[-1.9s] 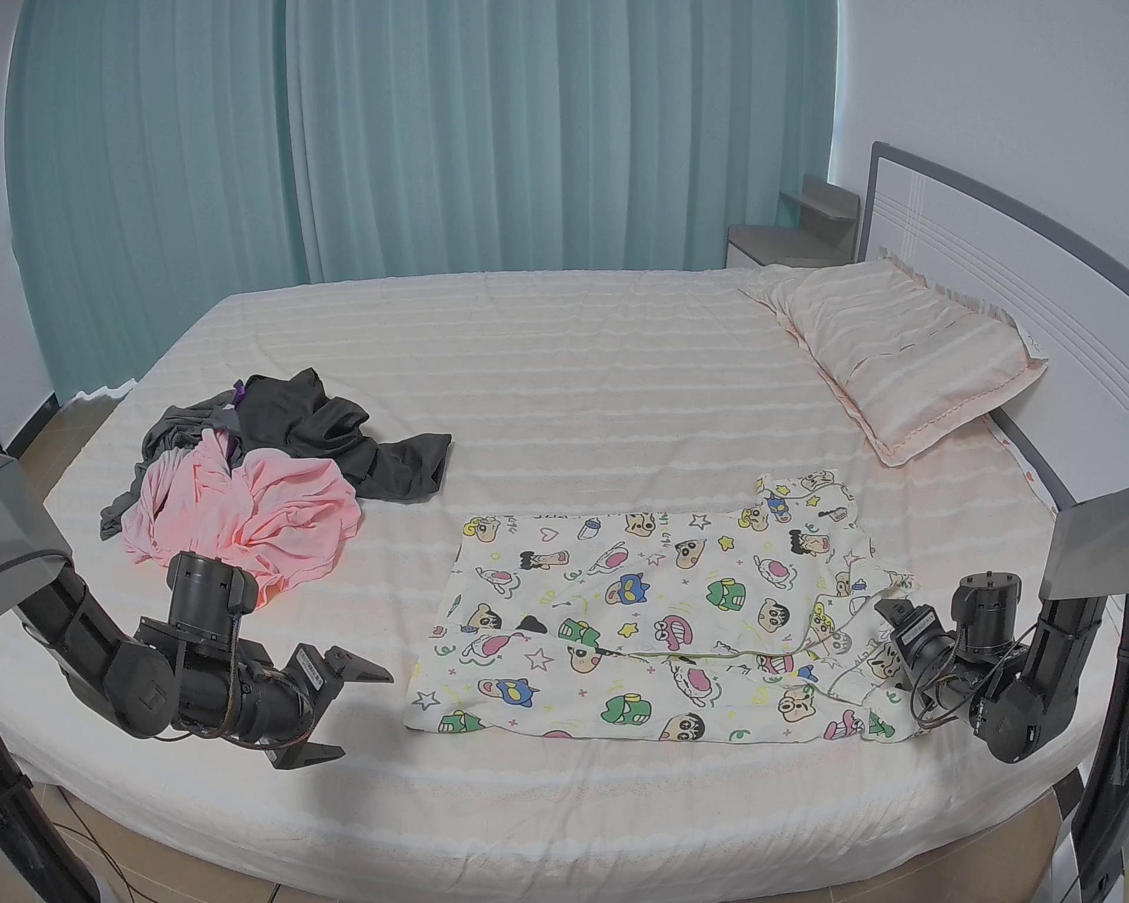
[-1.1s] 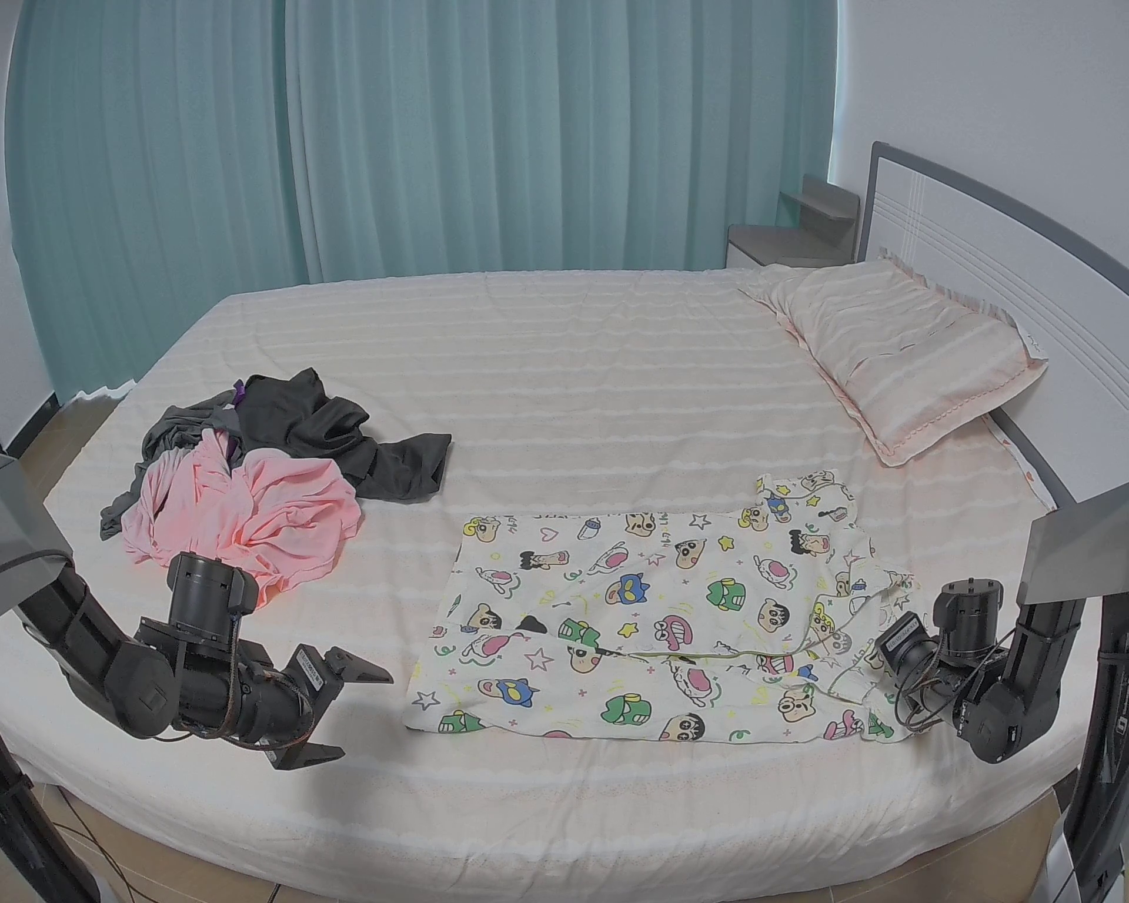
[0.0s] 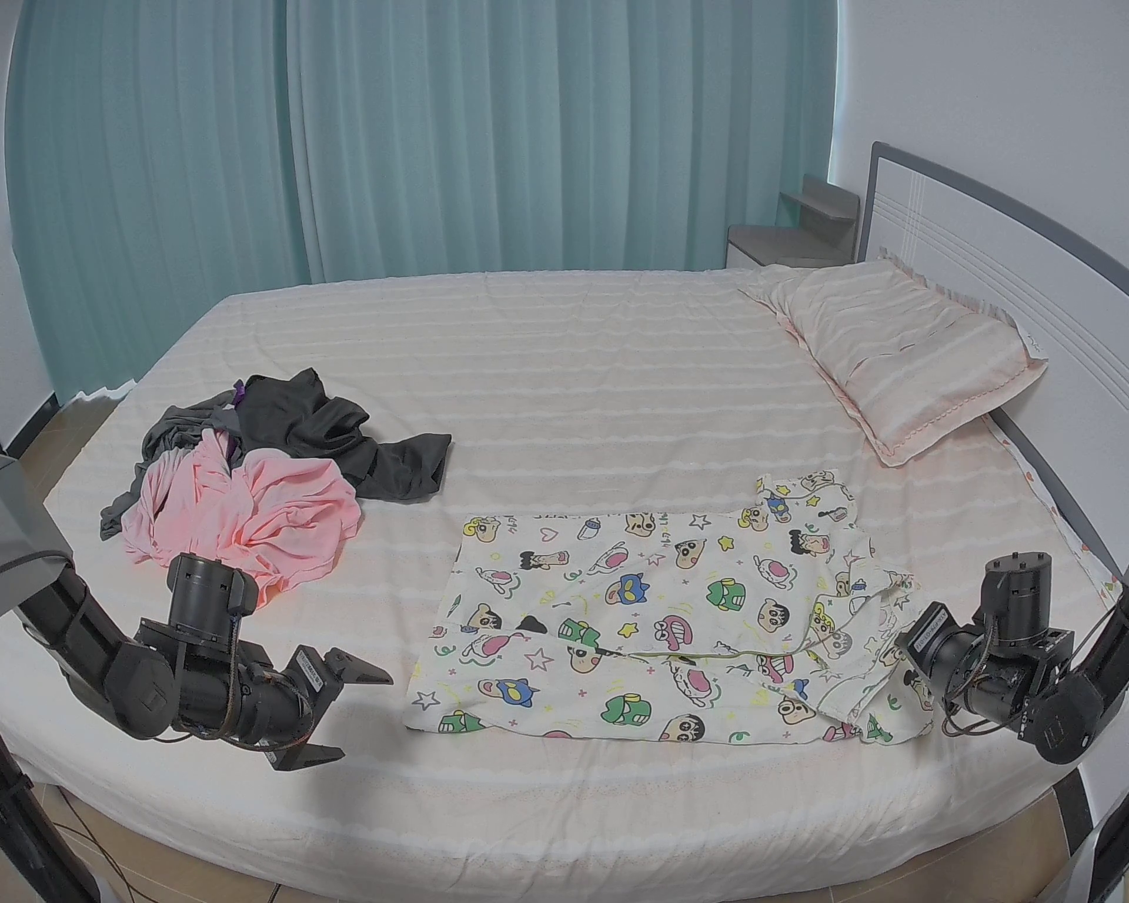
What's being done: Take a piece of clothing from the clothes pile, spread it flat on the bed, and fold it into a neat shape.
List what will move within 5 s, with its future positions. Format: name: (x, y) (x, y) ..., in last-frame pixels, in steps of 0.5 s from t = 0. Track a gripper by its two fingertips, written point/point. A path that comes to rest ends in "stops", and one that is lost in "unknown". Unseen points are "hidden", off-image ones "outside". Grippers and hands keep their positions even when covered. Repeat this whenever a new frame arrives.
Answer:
robot's right gripper: (899, 640)/(901, 643) (905, 674)/(907, 677) (883, 718)/(921, 752) (868, 665)/(916, 716) (769, 658)/(823, 705) (713, 674)/(773, 714) (712, 642)/(779, 677) (711, 621)/(777, 656) (731, 608)/(793, 643) (875, 638)/(920, 654) (910, 679)/(948, 682)

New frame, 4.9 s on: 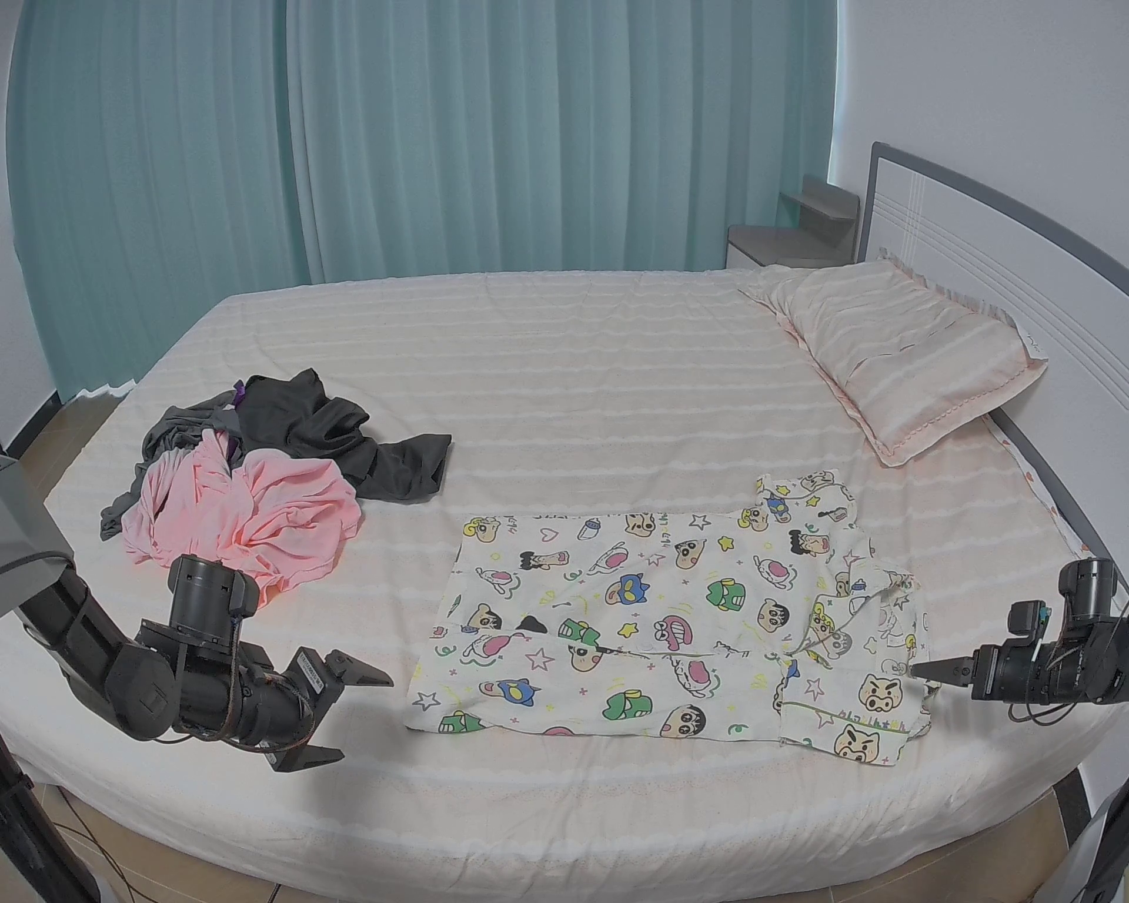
robot's left gripper: (343, 752)/(390, 684) (343, 752)/(390, 684) (343, 752)/(390, 684) (343, 753)/(390, 684) (343, 752)/(390, 684) (358, 713)/(403, 645) (404, 683)/(462, 635) (412, 675)/(473, 633) (435, 660)/(437, 658) (420, 665)/(423, 663) (421, 647)/(423, 645)
robot's right gripper: (912, 670)/(951, 675) (898, 692)/(932, 695) (891, 706)/(917, 705) (908, 689)/(910, 689) (914, 643)/(916, 643) (914, 636)/(915, 637) (914, 637)/(915, 637) (913, 635)/(914, 636) (913, 635)/(914, 636) (911, 631)/(913, 632) (900, 624)/(901, 625)

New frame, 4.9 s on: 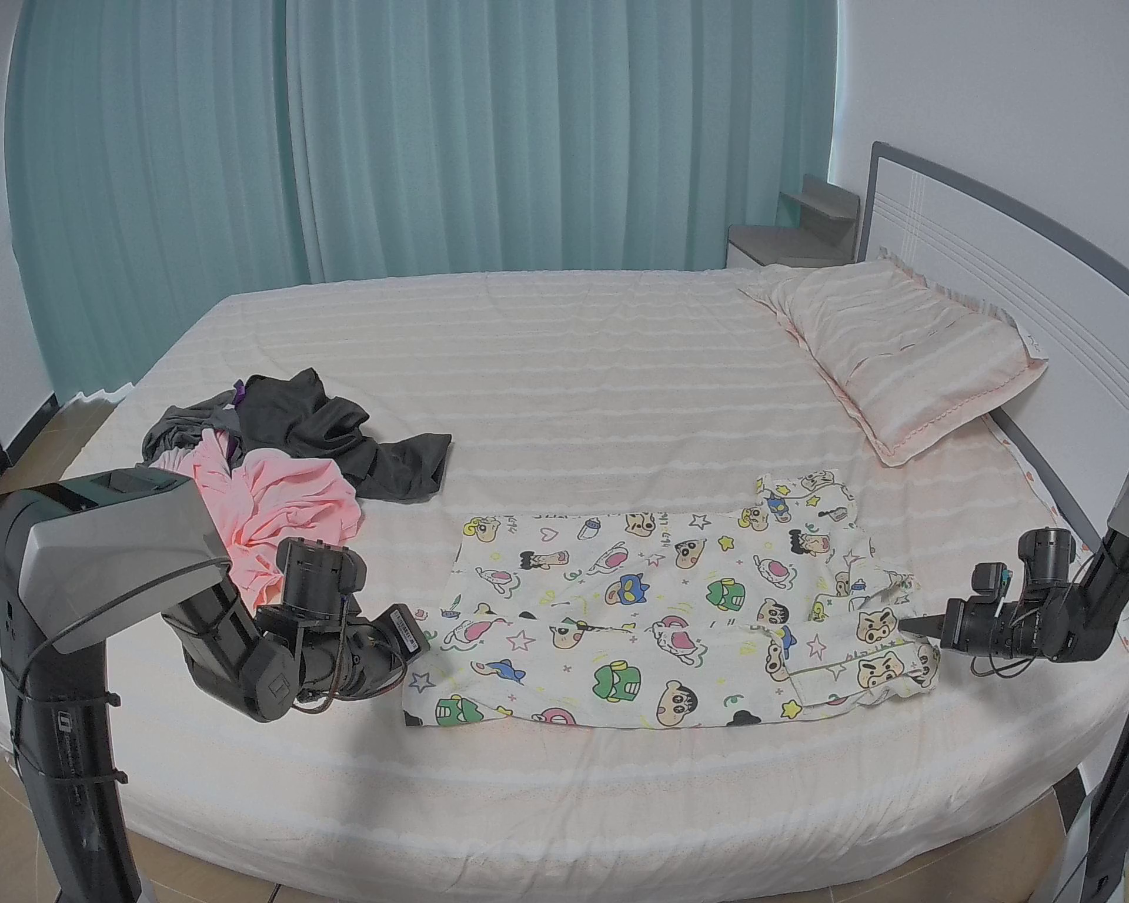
white cartoon-print shirt: (670, 615) (670, 615) (670, 615) (670, 615) (672, 643) (668, 666) (635, 672) (599, 676) stops
robot's left gripper: (420, 646)/(423, 644) (418, 653)/(435, 640) (378, 668)/(433, 622) (348, 680)/(386, 612) (348, 682)/(373, 601) (361, 717)/(390, 638) (368, 726)/(399, 648) (333, 622)/(369, 554) (356, 543)/(406, 491) (381, 556)/(432, 512) (381, 571)/(431, 524)
robot's right gripper: (901, 625)/(903, 625) (895, 629)/(898, 630) (900, 613)/(935, 626) (917, 579)/(955, 602) (869, 630)/(906, 670) (867, 635)/(904, 674) (868, 634)/(905, 673) (866, 636)/(903, 675) (861, 641)/(904, 678) (847, 636)/(896, 671) (842, 649)/(891, 684)

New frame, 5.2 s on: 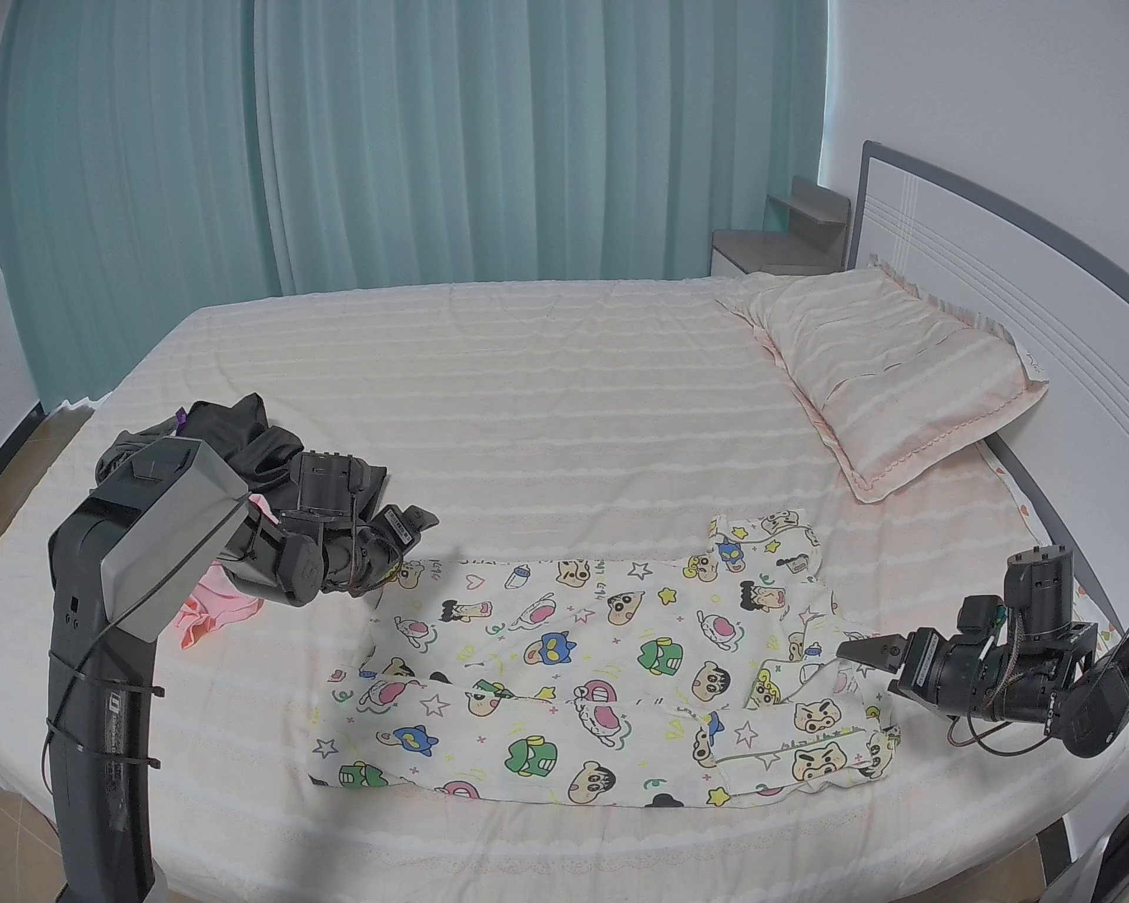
robot's left gripper: (382, 570)/(432, 523) (389, 578)/(440, 531) (411, 548)/(413, 546) (402, 528)/(404, 525) (396, 514)/(398, 512) (393, 515)/(395, 512) (390, 515)/(391, 513) (390, 516)/(392, 514) (388, 515)/(389, 512) (383, 507)/(385, 504) (371, 546)/(419, 509)
robot's right gripper: (841, 650)/(891, 685) (838, 656)/(888, 690) (831, 637)/(882, 672) (826, 578)/(878, 616) (804, 519)/(855, 558) (798, 506)/(846, 546) (777, 517)/(826, 554) (752, 541)/(799, 572) (782, 549)/(784, 551) (791, 535)/(793, 536) (790, 551)/(793, 553)

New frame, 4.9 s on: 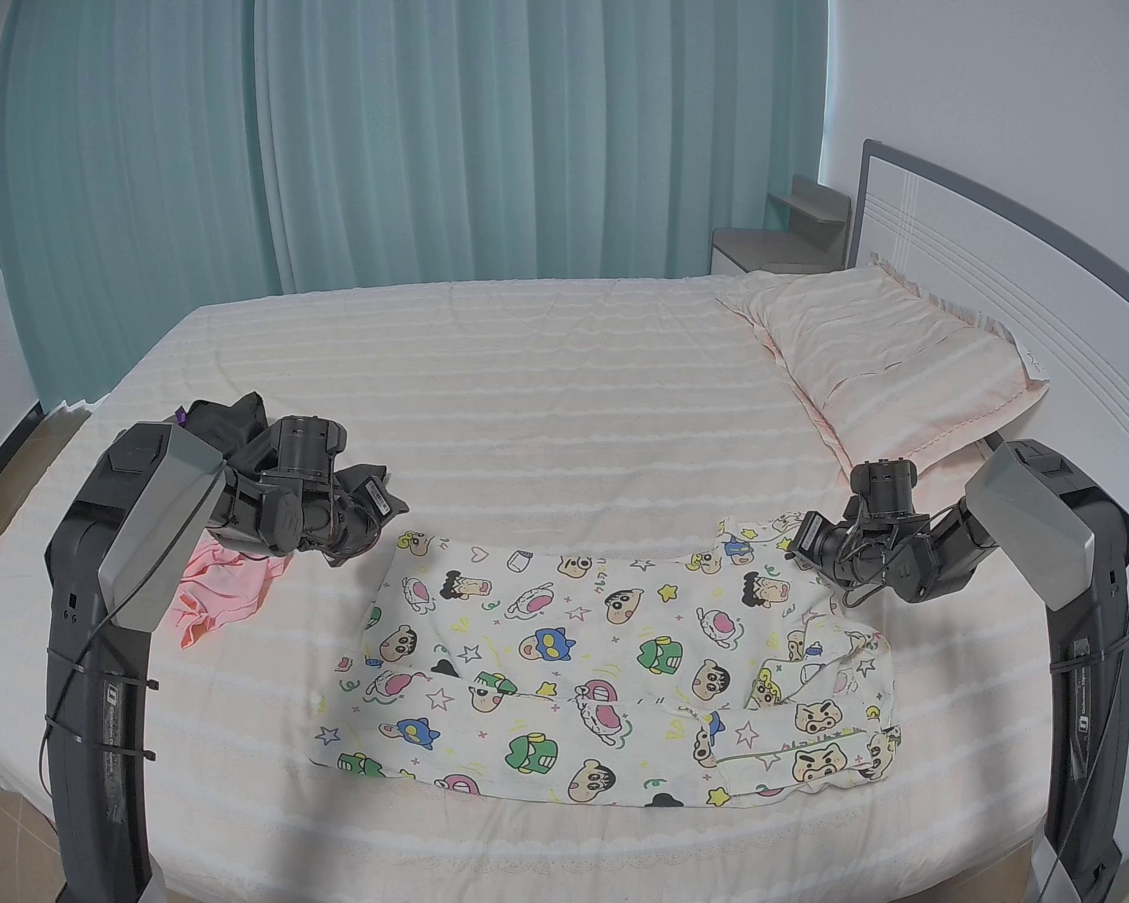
robot's left gripper: (376, 538)/(406, 511) (383, 559)/(437, 529) (402, 558)/(456, 529) (421, 537)/(423, 536) (405, 518)/(408, 516) (401, 515)/(404, 514) (400, 510)/(402, 508) (397, 500)/(400, 498) (394, 510)/(396, 509) stops
robot's right gripper: (791, 547)/(794, 549) (787, 560)/(789, 562) (786, 554)/(789, 555) (789, 546)/(791, 548) (795, 535)/(797, 537) (800, 531)/(802, 533) (801, 515)/(803, 516) (805, 506)/(808, 508) (808, 530)/(810, 532) (774, 524)/(818, 555) (764, 553)/(781, 562)

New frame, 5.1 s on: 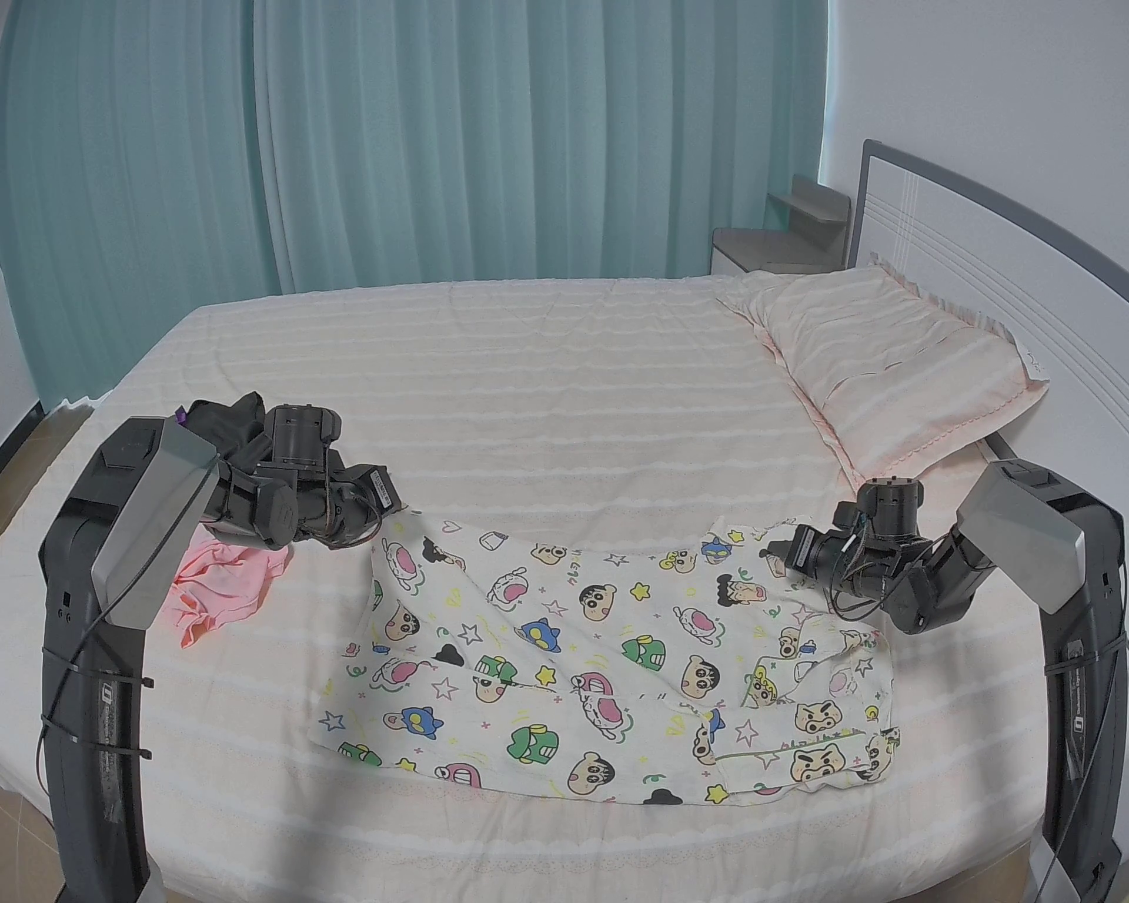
white cartoon-print shirt: (600, 665) (600, 663) (601, 675) (602, 693) (605, 702) (605, 704) (605, 704) (605, 697) (605, 670) (611, 663) (646, 663)
robot's left gripper: (394, 509)/(396, 508) (389, 506)/(391, 504) (381, 534)/(384, 532) (375, 600)/(377, 598) (370, 641)/(377, 639) (335, 669)/(397, 642) (297, 648)/(332, 587) (287, 667)/(307, 589) stops
robot's right gripper: (775, 546)/(780, 548) (795, 536)/(797, 537) (803, 548)/(804, 549) (814, 622)/(816, 622) (816, 675)/(818, 675) (818, 655)/(861, 667) (832, 646)/(874, 675) (831, 641)/(876, 676) (840, 610)/(882, 648) (837, 602)/(878, 642) (842, 580)/(883, 622)

